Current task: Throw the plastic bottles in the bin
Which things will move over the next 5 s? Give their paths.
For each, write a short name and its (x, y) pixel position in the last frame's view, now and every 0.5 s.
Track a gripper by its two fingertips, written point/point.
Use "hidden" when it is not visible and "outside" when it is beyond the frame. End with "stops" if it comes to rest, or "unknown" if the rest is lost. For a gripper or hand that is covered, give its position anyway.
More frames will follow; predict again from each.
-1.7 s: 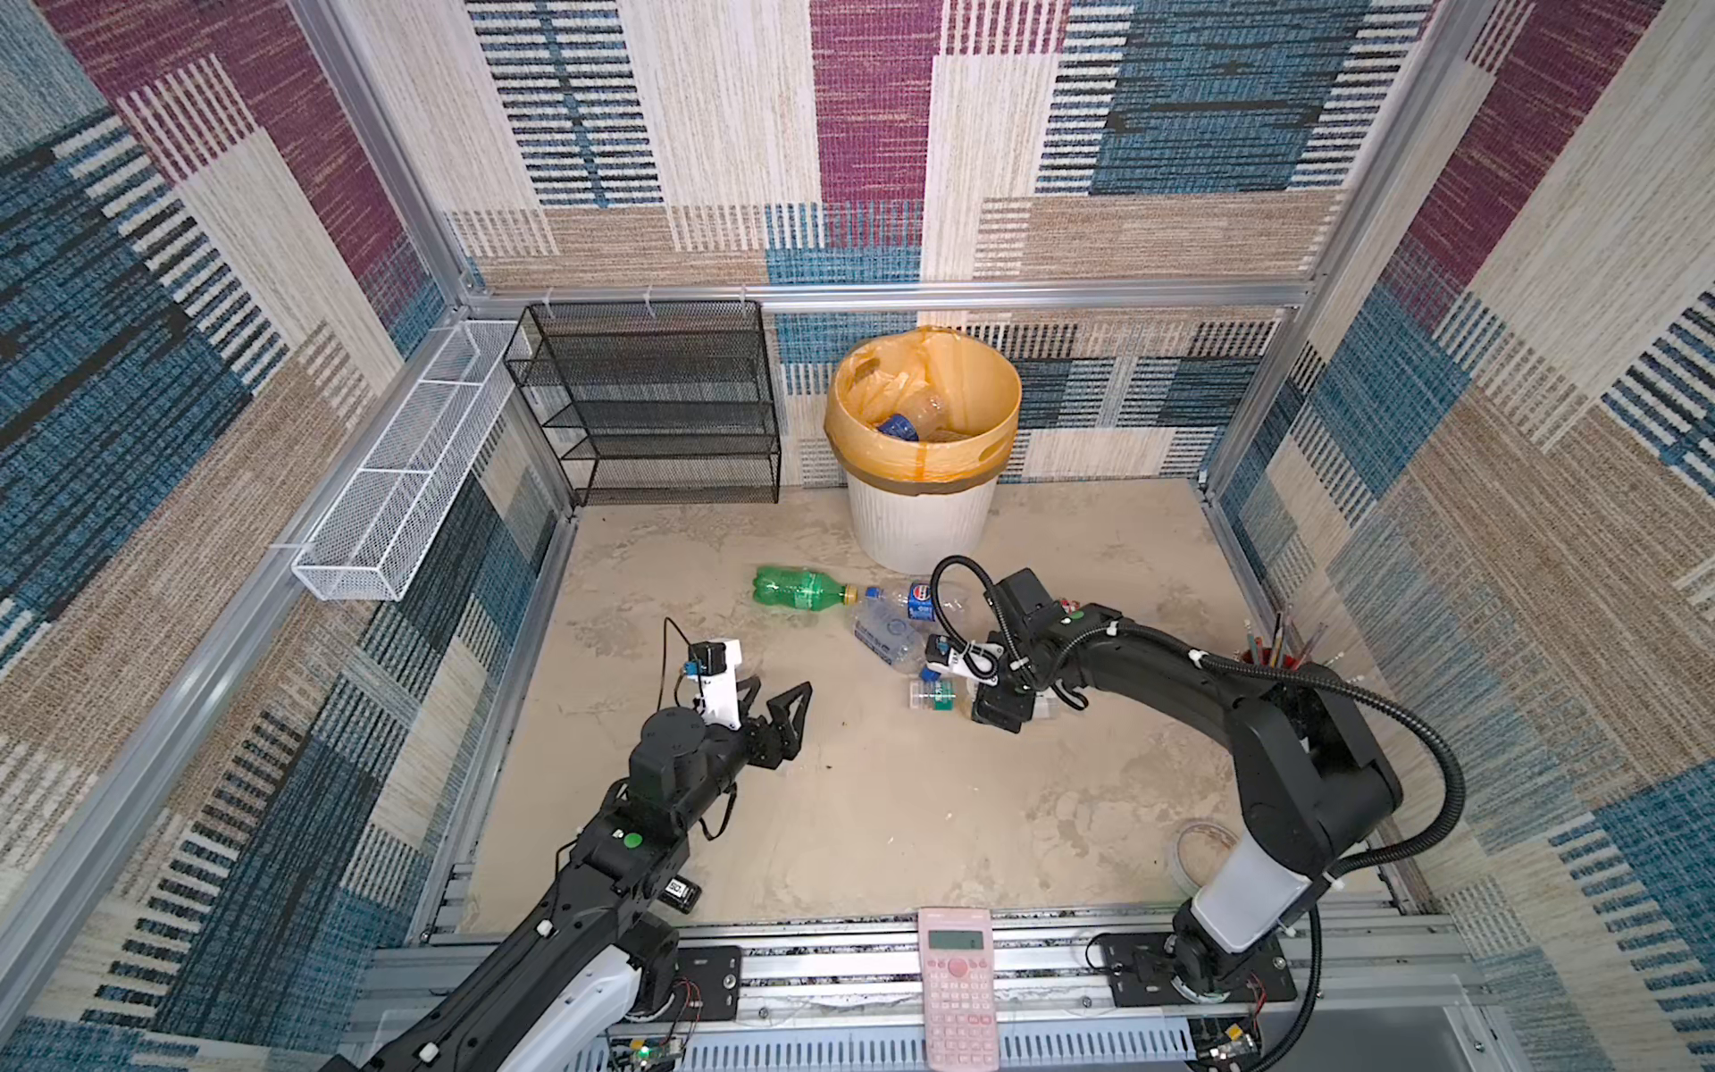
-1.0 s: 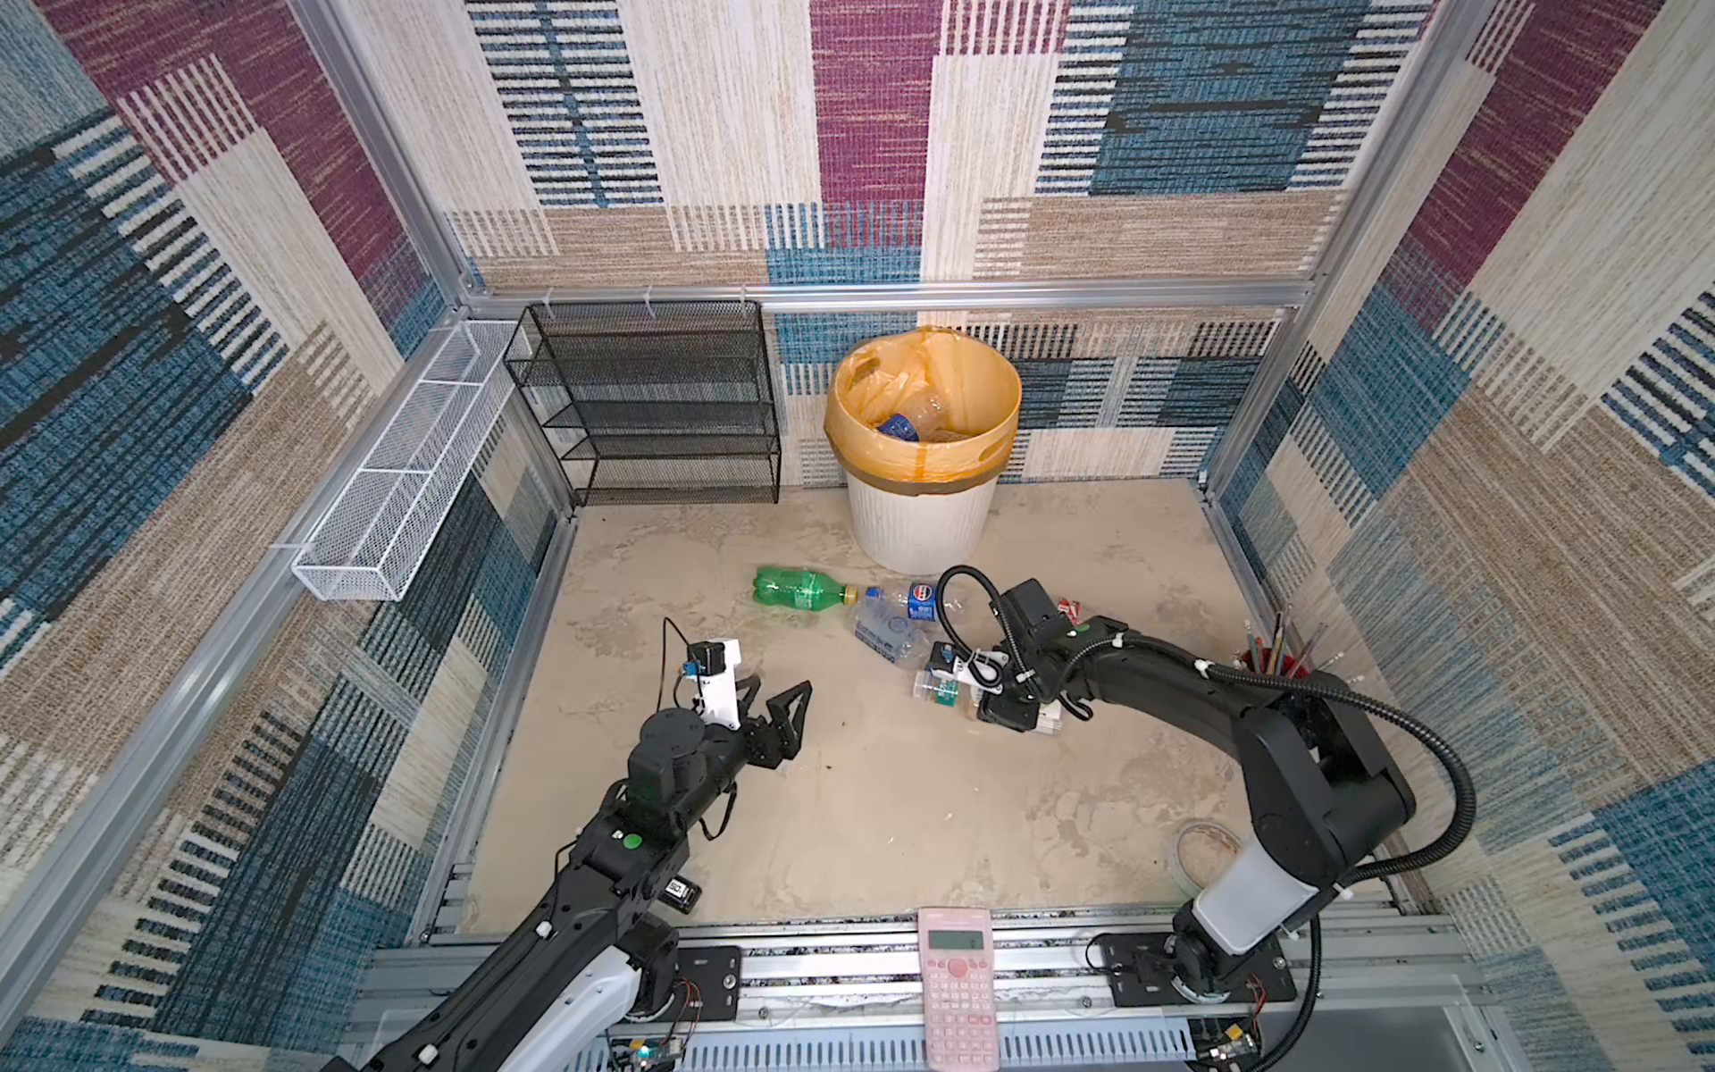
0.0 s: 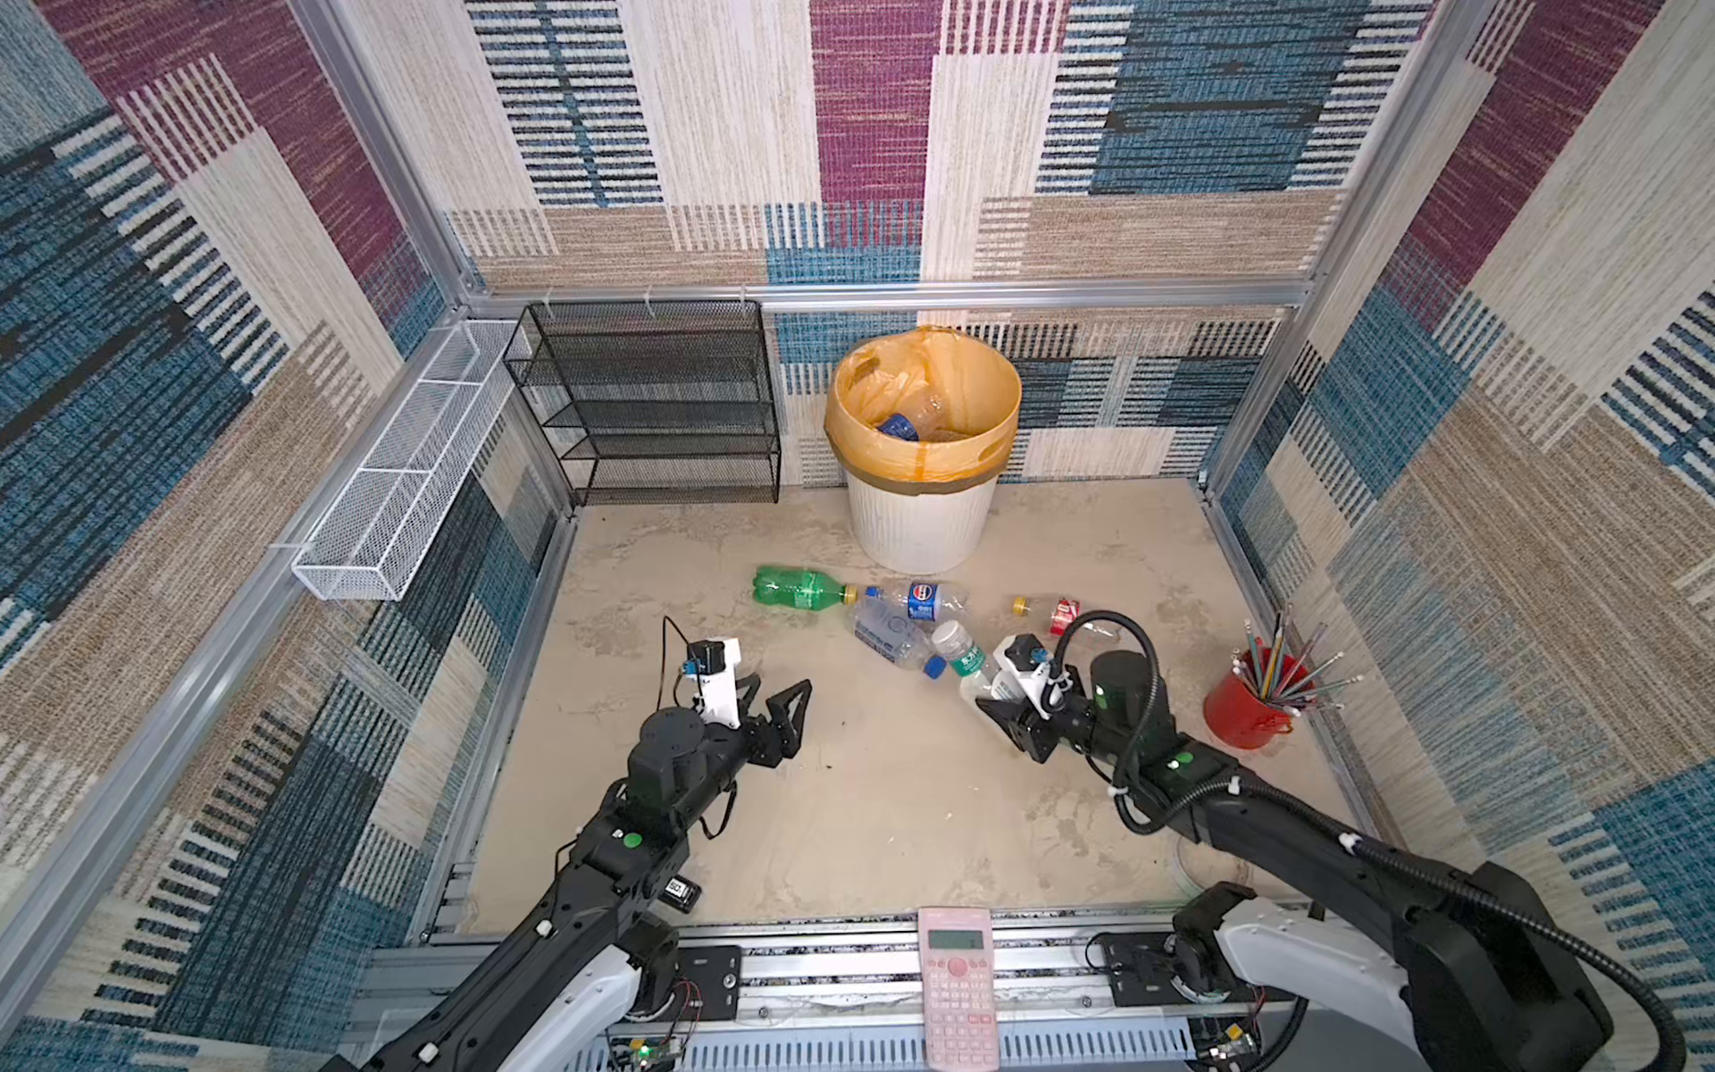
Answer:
clear bottle with green label and white cap: (986, 678) (1034, 665) (1020, 590) (964, 475) (919, 387) (917, 403) stops
left gripper: (758, 678)/(809, 681) (756, 672)/(807, 677) (752, 665)/(803, 669) (745, 657)/(798, 659) (739, 652)/(793, 652) (738, 655)/(793, 657) (748, 650)/(795, 649) (765, 598)/(796, 612) (784, 570)/(786, 613) (796, 569)/(781, 622) (801, 565)/(782, 619)
right gripper: (978, 702)/(1013, 673) (1016, 683)/(1063, 667) (1000, 586)/(1048, 578) (946, 436)/(991, 434) (915, 339)/(959, 342) (973, 452)/(1026, 455) (1012, 580)/(1061, 584) (1016, 658)/(1056, 662) (1016, 680)/(1057, 681) stops

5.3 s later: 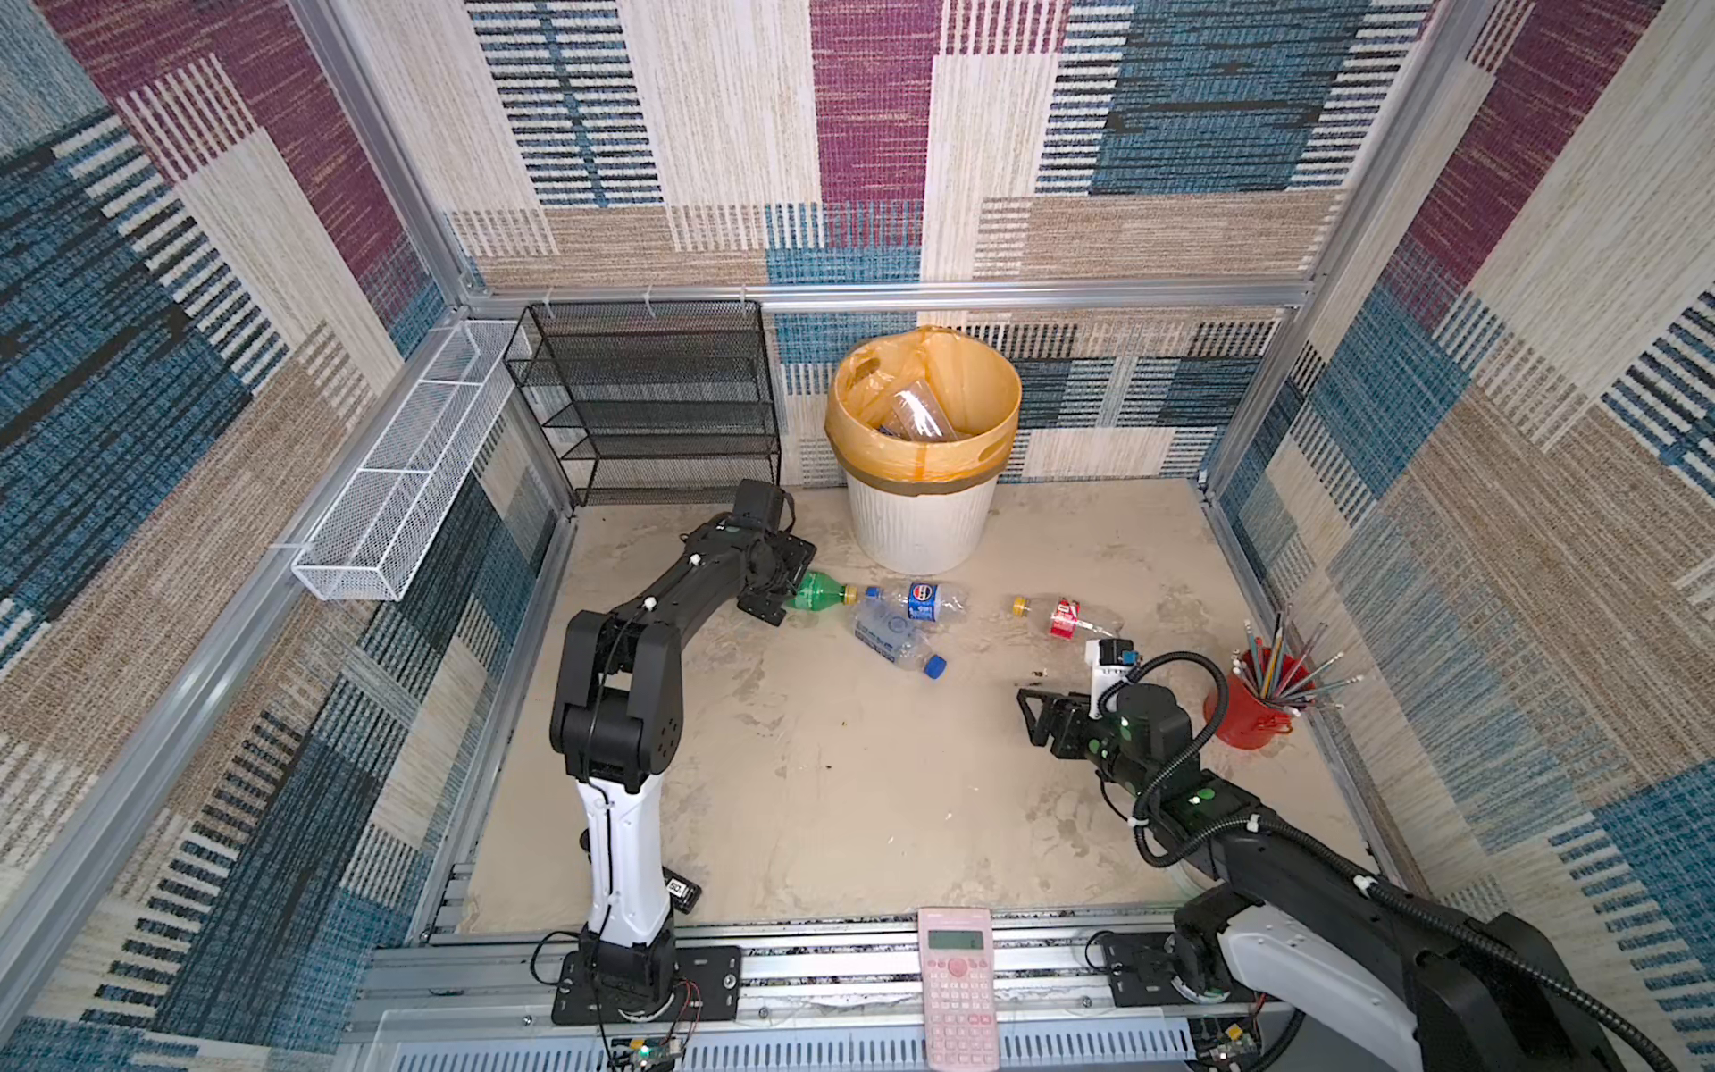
green bottle with yellow cap: (801, 587) (799, 596) (785, 614) (758, 635) (748, 635) (742, 643) (747, 653) (769, 659) (795, 633) (820, 568) (849, 425)
left gripper: (804, 563)/(782, 616) (815, 572)/(783, 624) (815, 590)/(772, 638) (793, 624)/(732, 659) (780, 611)/(705, 635) (772, 624)/(702, 641) (756, 639)/(732, 649) (749, 659)/(793, 660) (773, 643)/(824, 645) (796, 582)/(855, 584) (815, 434)/(882, 443)

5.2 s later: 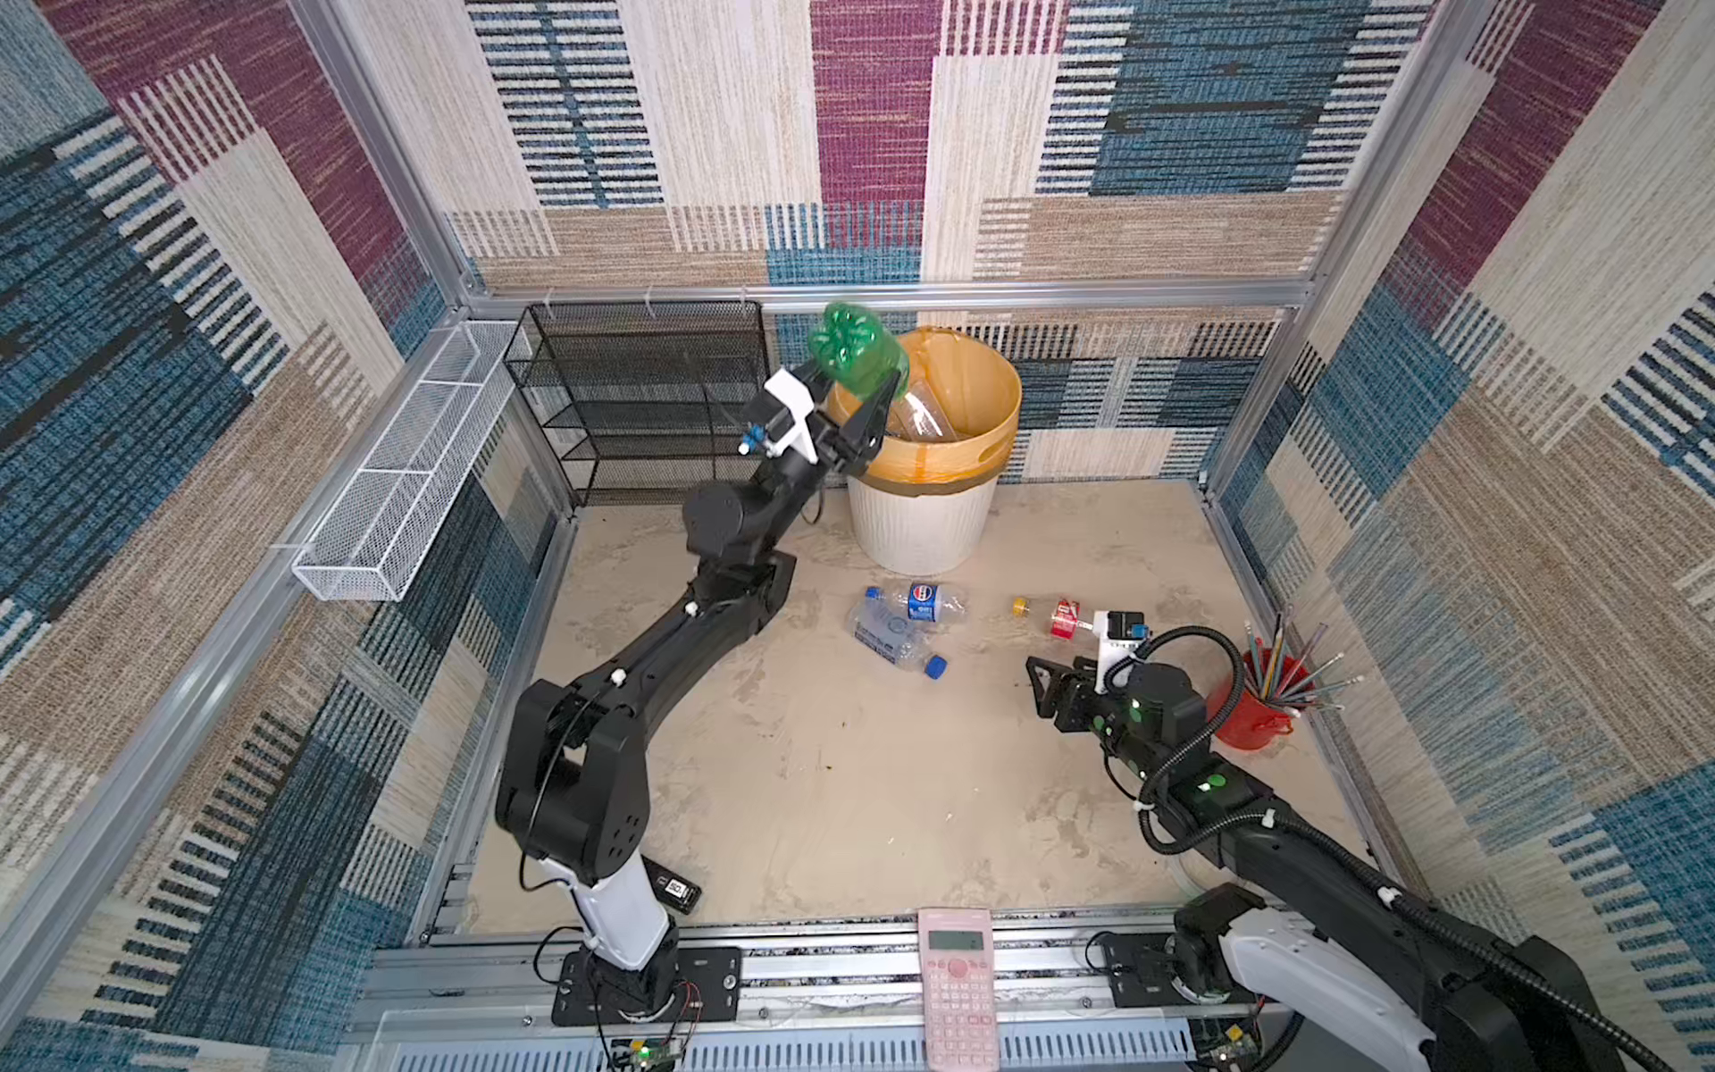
green bottle with yellow cap: (863, 356) (970, 423) stops
clear bottle with red label and yellow cap: (1067, 616) (1067, 616) (1067, 616) (1067, 616) (1067, 616) (1082, 655) (1105, 709) (1131, 772) (1145, 803) stops
left gripper: (825, 367)/(895, 375) (911, 402)/(949, 410) (802, 389)/(876, 423) (758, 490)/(831, 523) (763, 609)/(821, 626) (764, 641)/(820, 652) stops
right gripper: (1026, 659)/(1075, 659) (1037, 654)/(1085, 657) (1039, 642)/(1081, 643) (1046, 622)/(1064, 594) (1033, 599)/(1037, 560) (1027, 636)/(1025, 595) (1050, 633)/(1058, 590) (1074, 671)/(1097, 628) (1092, 716)/(1126, 676) (1107, 742)/(1150, 705) (1102, 765)/(1183, 821)

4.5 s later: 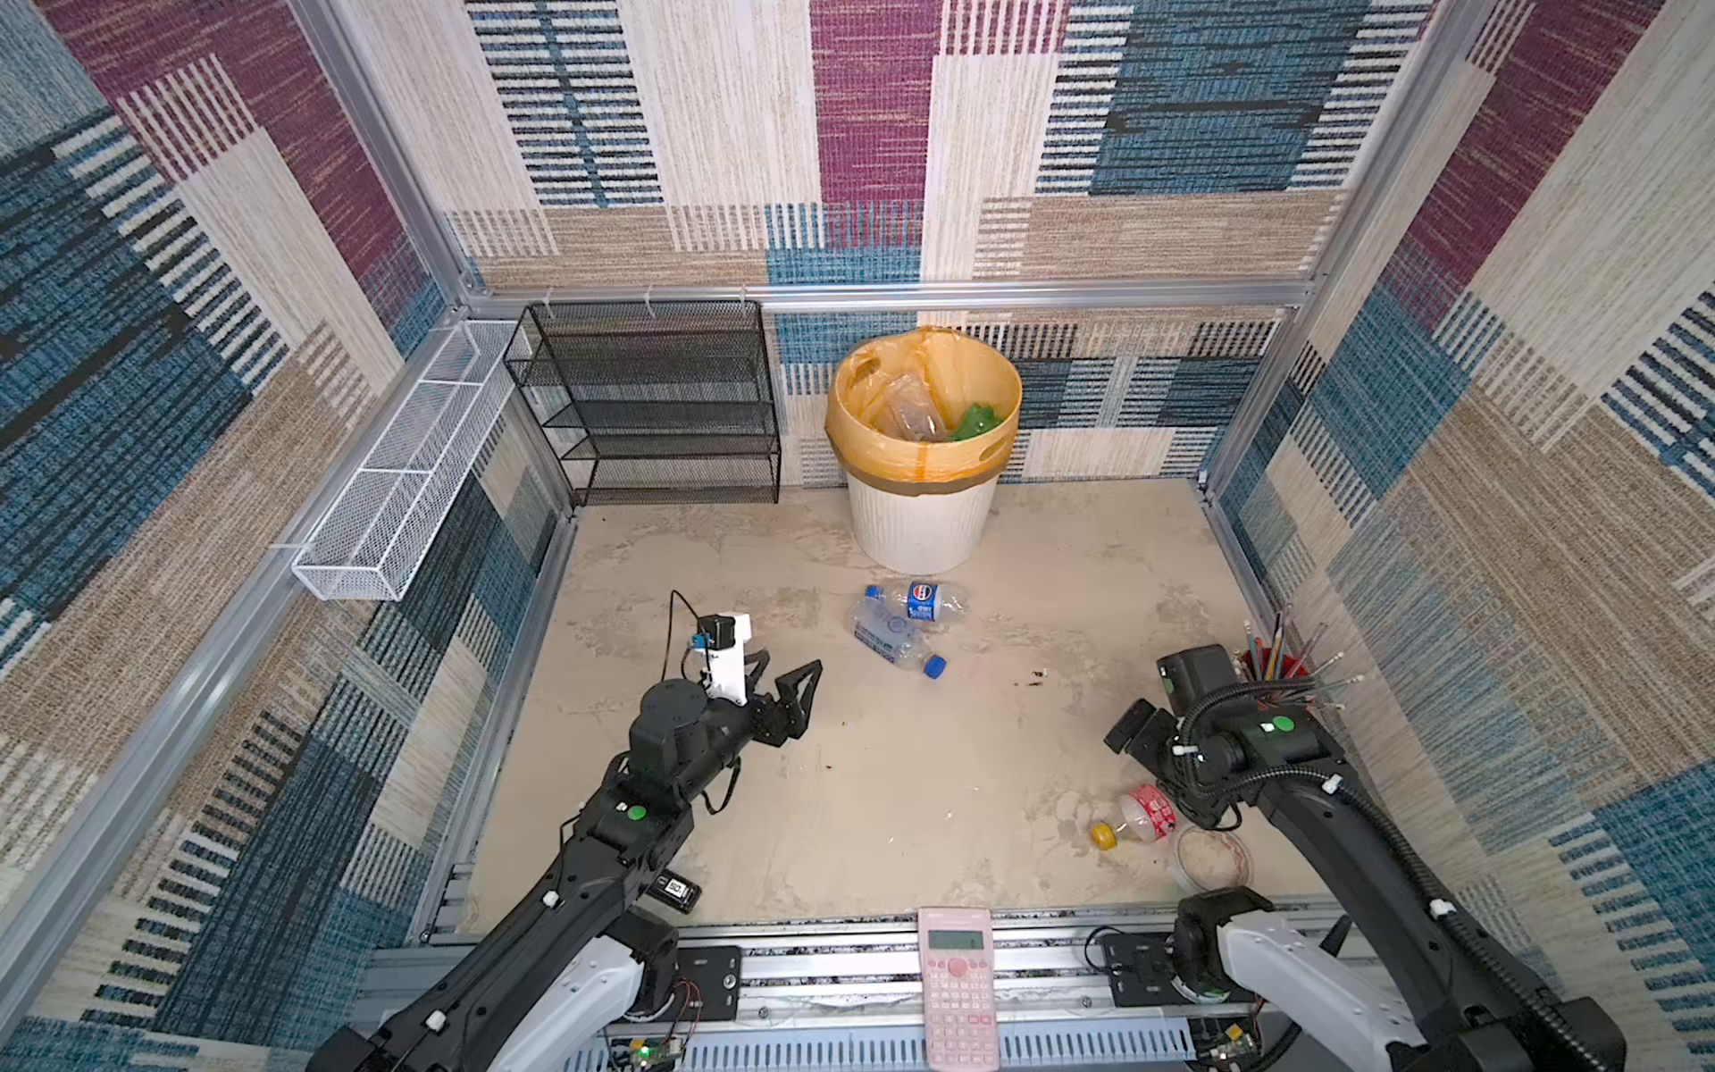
clear bottle with red label and yellow cap: (1150, 809) (1150, 809) (1145, 805) (1134, 770) (1090, 714) (1062, 580) (1039, 428) (965, 306) hidden hidden hidden
left gripper: (766, 651)/(820, 662) (764, 649)/(818, 660) (766, 651)/(819, 659) (764, 649)/(818, 659) (766, 651)/(819, 657) (766, 644)/(818, 648) (765, 635)/(816, 636) (761, 622)/(812, 622) (758, 622)/(809, 624) (764, 638)/(815, 638) (804, 642)/(837, 653)
right gripper: (1107, 742)/(1150, 705) (1102, 765)/(1183, 821) (1106, 776)/(1175, 836) (1107, 751)/(1158, 795) (1062, 700)/(1106, 723) (1029, 575)/(1079, 586) (1002, 433)/(1062, 435) (957, 279)/(1034, 260) (1016, 257)/(1099, 236) (1010, 576)/(1056, 584) (1017, 645)/(1058, 653)

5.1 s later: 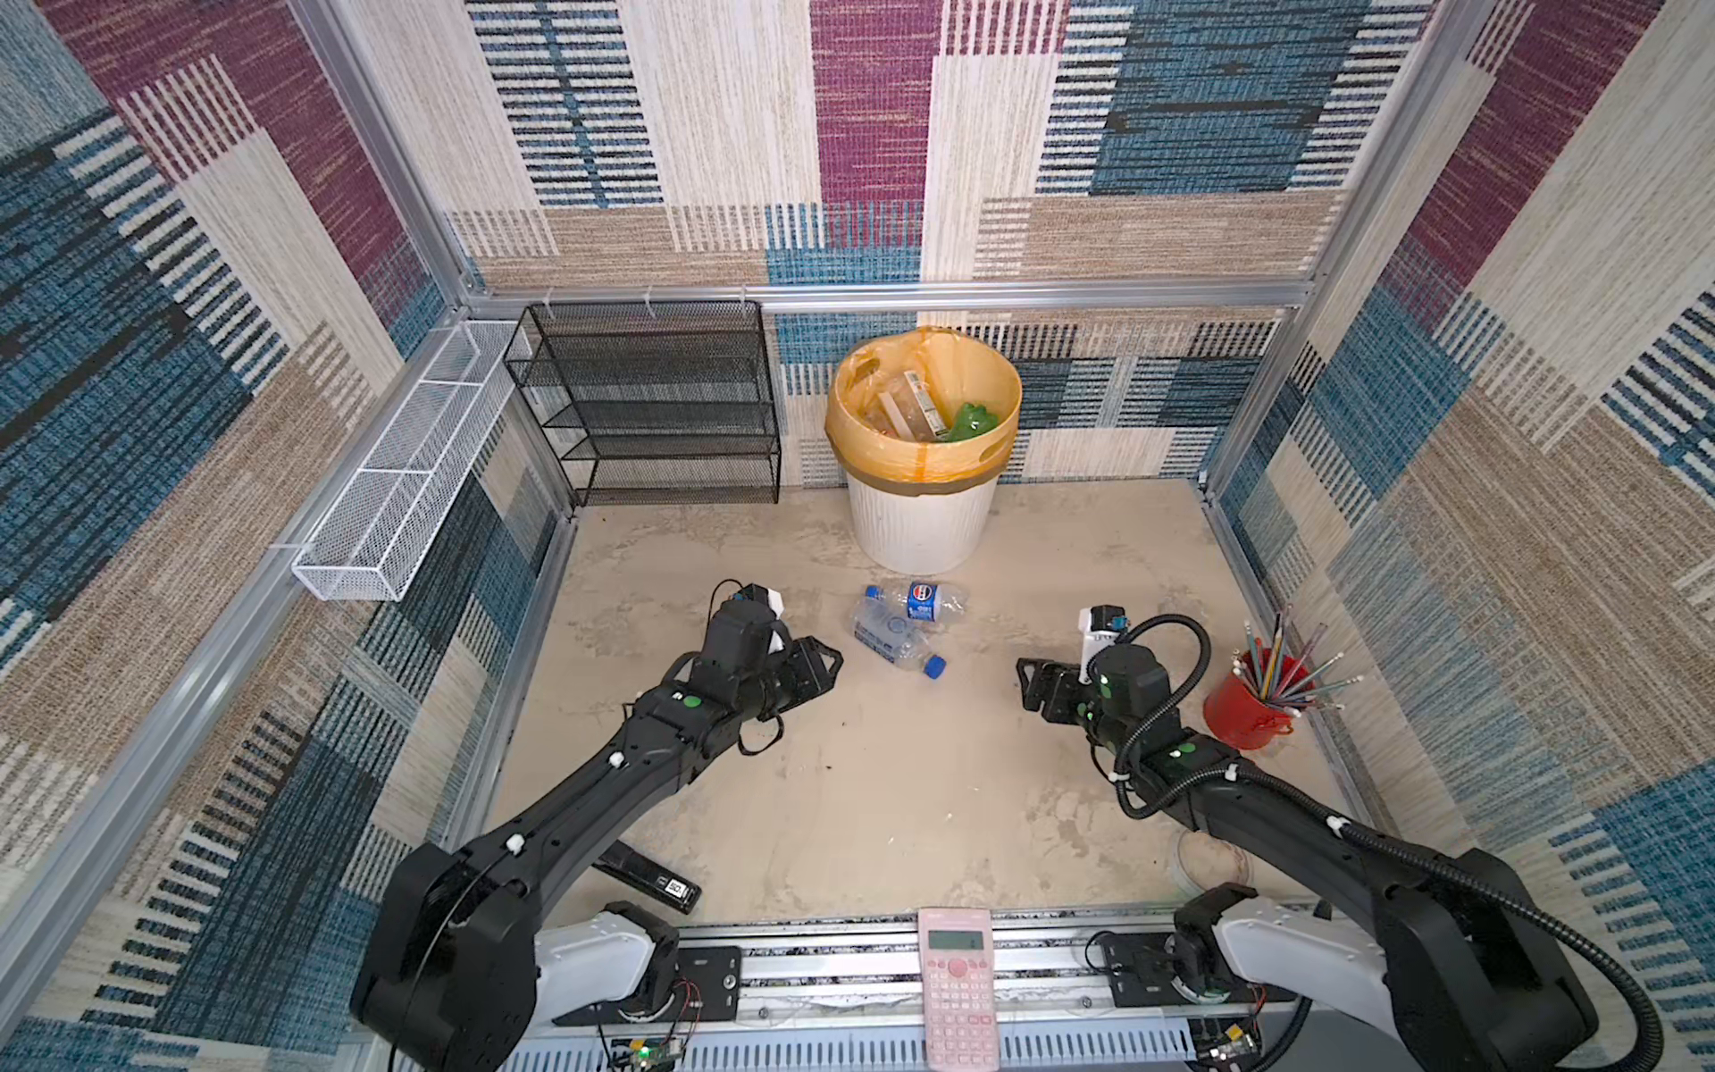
clear bottle with blue cap: (895, 638) (895, 638) (895, 638) (895, 638) (895, 638) (895, 638) (876, 651) (862, 654) (851, 658) (835, 670) (811, 702)
left gripper: (812, 643)/(841, 657) (854, 630)/(873, 661) (884, 619)/(870, 660) (905, 614)/(864, 659) (913, 616)/(866, 659) (918, 621)/(868, 659) (908, 647)/(842, 672) (899, 647)/(825, 654) (886, 649)/(816, 649) (857, 658)/(814, 657) (788, 687)/(831, 689)
right gripper: (1018, 659)/(1058, 667) (1030, 668)/(1070, 676) (1039, 676)/(1081, 686) (1048, 683)/(1090, 693) (1053, 686)/(1094, 694) (1053, 686)/(1096, 694) (1053, 686)/(1094, 694) (1049, 682)/(1091, 690) stops

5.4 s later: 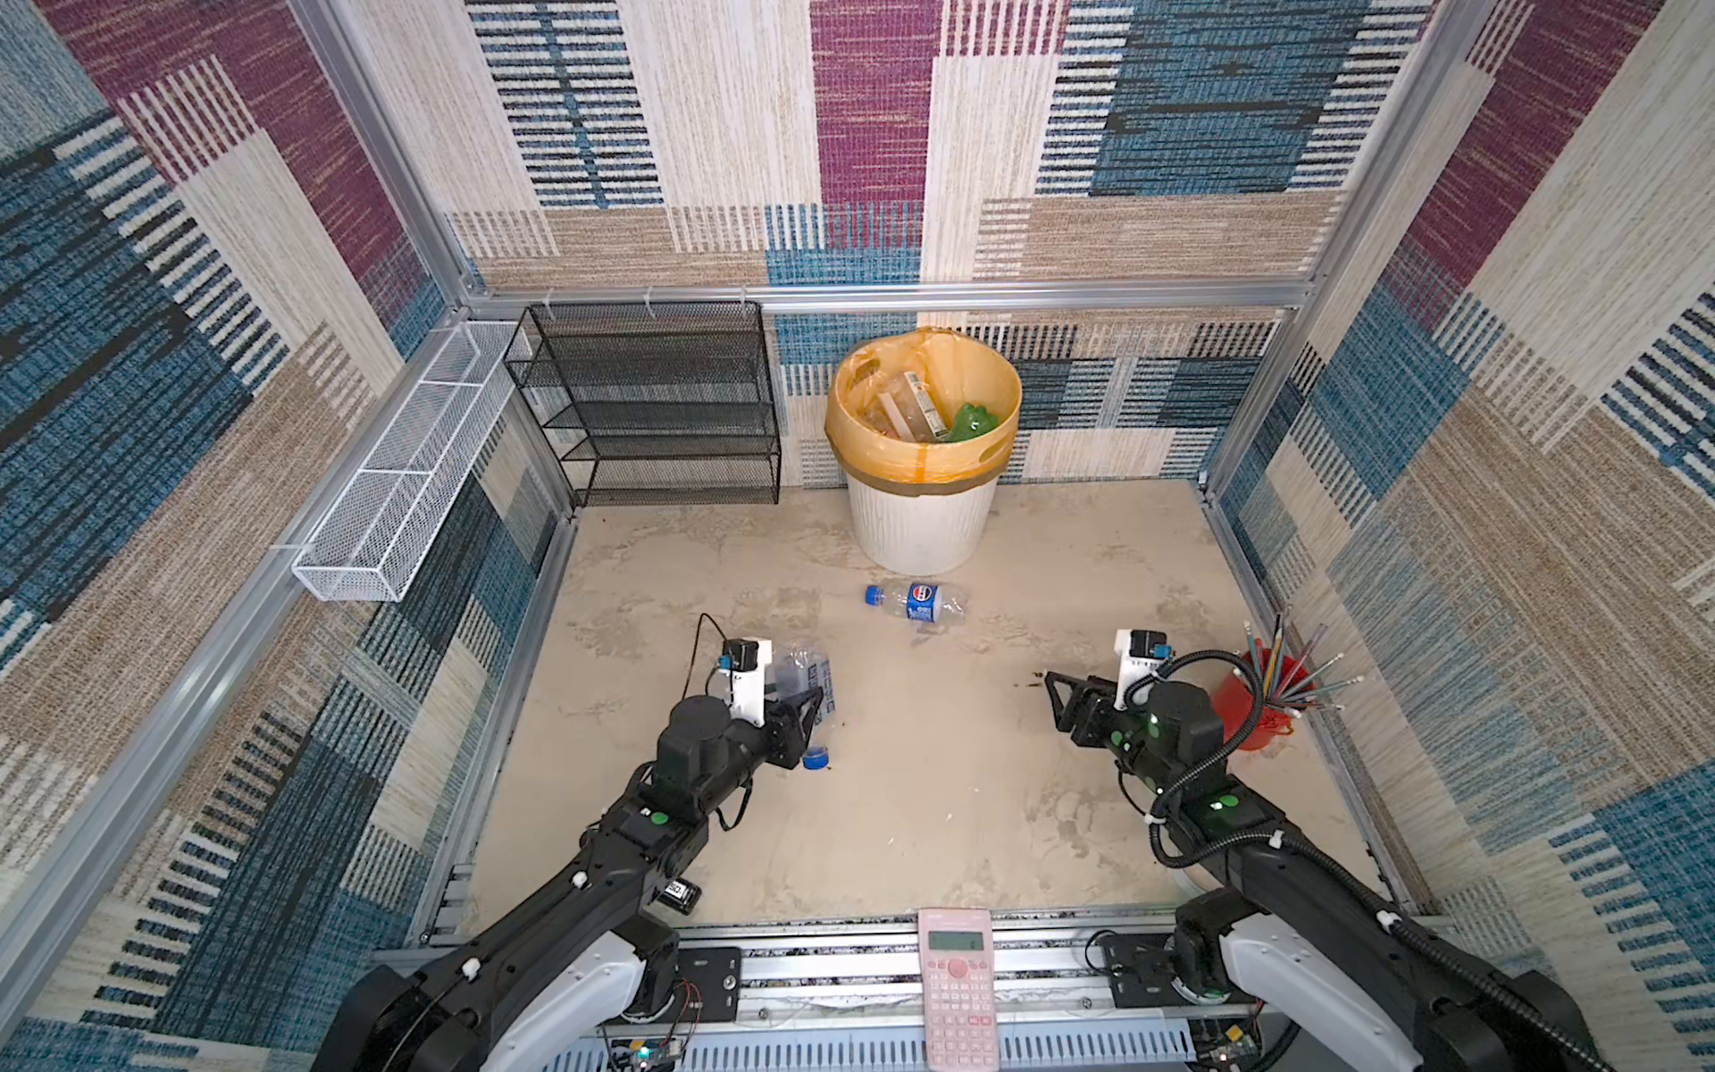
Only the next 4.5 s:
clear bottle with blue cap: (807, 699) (795, 631) (823, 478) (877, 402) (932, 415) (954, 421) stops
left gripper: (777, 691)/(823, 691) (762, 632)/(815, 636) (786, 489)/(844, 496) (797, 392)/(862, 408) (781, 361)/(855, 392) (766, 488)/(834, 511) (756, 623)/(813, 630) (753, 661)/(805, 662) (752, 671)/(803, 671) (750, 674)/(801, 674)
right gripper: (1048, 673)/(1091, 678) (1048, 667)/(1091, 670) (1048, 661)/(1091, 664) (1045, 658)/(1088, 660) (1039, 655)/(1084, 656) (1013, 647)/(1057, 647) (976, 624)/(1012, 616) (949, 616)/(963, 590) (927, 627)/(938, 592) (911, 629)/(943, 608)

